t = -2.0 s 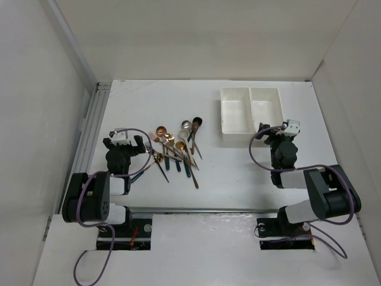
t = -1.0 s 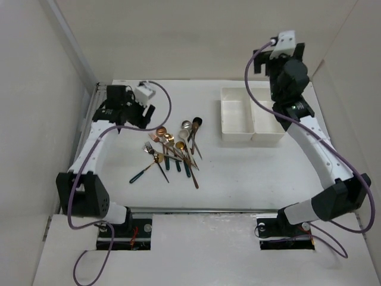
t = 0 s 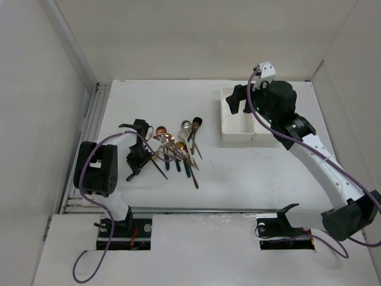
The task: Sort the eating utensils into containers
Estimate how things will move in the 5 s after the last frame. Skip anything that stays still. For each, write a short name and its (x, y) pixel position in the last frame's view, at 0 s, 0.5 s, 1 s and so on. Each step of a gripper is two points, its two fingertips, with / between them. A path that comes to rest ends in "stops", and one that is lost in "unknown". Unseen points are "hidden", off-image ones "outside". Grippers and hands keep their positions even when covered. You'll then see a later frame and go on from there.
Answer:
gold spoon with green handle: (143, 165) (136, 134) (139, 113) (172, 77) (180, 76) (180, 79) (196, 80) (278, 87) hidden (259, 119) (260, 119)
black fork: (155, 163) (150, 149) (153, 153) stops
left gripper: (132, 169)/(138, 174) (128, 139)/(133, 142) (133, 122)/(139, 123) (175, 87)/(176, 91) (183, 89)/(183, 92) (183, 91)/(182, 95) (175, 83)/(184, 99) (145, 122)/(163, 123) (134, 136)/(154, 137) (138, 151)/(155, 153) (148, 153)/(152, 155)
right gripper: (232, 107)/(248, 110) (232, 107)/(248, 110) (232, 106)/(247, 108) (174, 117)/(190, 124) (174, 107)/(189, 116) (176, 104)/(184, 109) (193, 101)/(197, 105) (267, 107)/(272, 109) (265, 130)/(278, 127) (262, 118)/(277, 120) (265, 111)/(280, 114)

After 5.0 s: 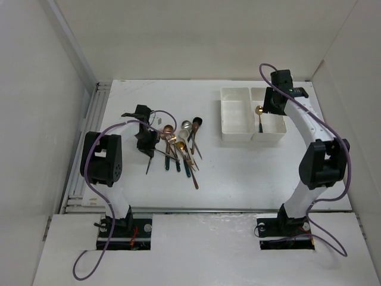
black fork: (152, 153) (154, 135) (161, 101) (165, 91) (183, 96) (231, 96) (227, 111) (226, 115) stops
left gripper: (148, 154)/(152, 155) (149, 138)/(154, 139) (160, 104)/(162, 107) (164, 95)/(165, 99) (158, 110)/(166, 112) (143, 135)/(167, 134) (143, 151)/(165, 149) (147, 154)/(165, 153) (154, 154)/(164, 153) (159, 152)/(163, 150) (149, 148)/(160, 147)
right gripper: (265, 111)/(280, 114) (258, 111)/(273, 113) (185, 108)/(199, 114) (162, 112)/(173, 117) (181, 111)/(186, 114) (227, 111)/(231, 113) (231, 119)/(244, 122) (231, 118)/(247, 121) (234, 116)/(249, 119) (235, 117)/(251, 121) (236, 118)/(251, 122)

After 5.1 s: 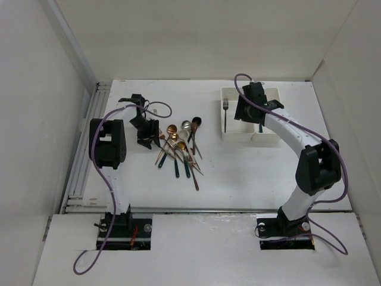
silver fork: (160, 147) (160, 146) (158, 146) (152, 146) (149, 134) (157, 102) (180, 94) (195, 96) (237, 98) (240, 120) (240, 121)
gold spoon with green handle: (168, 151) (167, 150) (162, 151) (148, 155) stops
left gripper: (148, 148)/(160, 147) (150, 146)/(164, 144) (151, 145)/(160, 145) (151, 142)/(155, 142) (148, 130)/(152, 130) (155, 98)/(159, 98) (180, 88)/(181, 91) (173, 82)/(177, 84) (144, 71)/(160, 71) (153, 140)/(169, 142) (158, 149)/(171, 150)
right gripper: (236, 119)/(251, 122) (237, 120)/(252, 123) (239, 120)/(254, 124) (242, 122)/(257, 126) (239, 122)/(253, 125) (208, 121)/(220, 122) (175, 109)/(186, 116) (190, 109)/(196, 113) (231, 109)/(238, 111) (234, 123)/(248, 124) (234, 120)/(249, 122)

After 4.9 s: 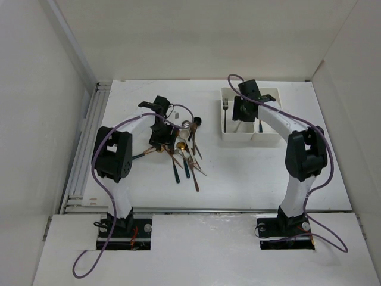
copper fork: (167, 151) (164, 150) (162, 150) (162, 150) (162, 150) (162, 150) (163, 147) (167, 131) (172, 109) (176, 97) (189, 99)
gold spoon with green handle: (146, 153) (148, 152) (153, 148) stops
gold fork with green handle: (174, 163) (165, 161) (152, 152) stops
left gripper: (157, 148)/(172, 150) (161, 150)/(166, 150) (160, 147)/(164, 147) (161, 136)/(165, 137) (155, 153)/(162, 155) (156, 155)/(162, 156) (160, 153)/(163, 154) (163, 138)/(167, 139) (171, 116)/(173, 118) (178, 104)/(178, 108) (170, 91)/(181, 109)
right gripper: (234, 120)/(249, 122) (236, 120)/(251, 122) (236, 119)/(251, 122) (236, 119)/(251, 122) (236, 120)/(252, 123) (236, 120)/(252, 123) (235, 121)/(251, 123) (231, 122)/(245, 123) (191, 119)/(204, 123) (174, 117)/(182, 122) (187, 118)/(191, 121)

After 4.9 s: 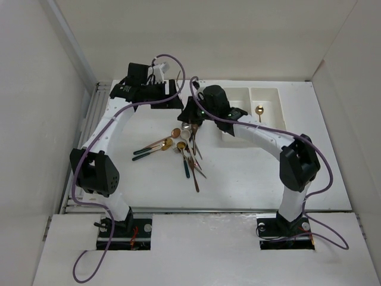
copper fork: (181, 98) (230, 103) (236, 116) stops
copper spoon: (161, 140) (161, 140) (161, 140) (160, 137) (163, 114) (171, 87) (181, 90) (203, 92) (262, 103) (266, 112) (266, 117)
gold spoon with green handle: (153, 147) (153, 147) (153, 147) (153, 147) (153, 147) (153, 147) (153, 147) (153, 147) (153, 147) (152, 147) (152, 136)
left gripper: (173, 83)/(183, 107) (156, 128)/(170, 120) (155, 144)/(169, 133) (157, 142)/(162, 136) (159, 120)/(164, 116) (169, 92)/(170, 95) (180, 93)/(180, 97) (175, 80)/(182, 102) (154, 135)/(170, 124) (150, 146)/(160, 139) (148, 138)/(155, 135)
right gripper: (179, 118)/(183, 122) (227, 119)/(231, 121) (233, 125)/(244, 126) (233, 123)/(246, 124) (217, 118)/(232, 121) (185, 111)/(199, 117) (174, 111)/(186, 116) (194, 111)/(201, 115) (255, 119)/(261, 120) (260, 121)/(272, 123) (256, 118)/(271, 120)

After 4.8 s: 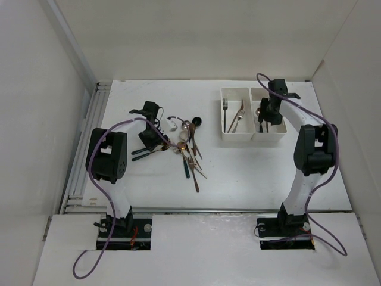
gold spoon with green handle: (151, 147) (152, 124) (158, 102) (175, 86) (187, 87) (215, 93) (241, 108) (261, 119) (261, 119) hidden (261, 119)
gold fork with green handle: (152, 152) (152, 152) (152, 152) (152, 152) (152, 152) (152, 152) (152, 152) (153, 149) (158, 133) (173, 93) (179, 81)
left gripper: (148, 149)/(156, 145) (148, 128)/(154, 125) (155, 106)/(158, 106) (176, 90)/(176, 93) (178, 85)/(182, 97) (166, 95)/(176, 112) (154, 132)/(160, 136) (145, 156)/(149, 151) (149, 141)/(153, 137) (170, 106)/(172, 104) (175, 84)/(182, 97)
right gripper: (260, 122)/(275, 125) (253, 114)/(267, 116) (229, 110)/(241, 112) (174, 112)/(185, 118) (182, 107)/(189, 112) (209, 109)/(218, 113) (235, 116)/(251, 119) (257, 117)/(275, 119) (254, 100)/(270, 104) (197, 109)/(214, 114) (176, 108)/(186, 114)

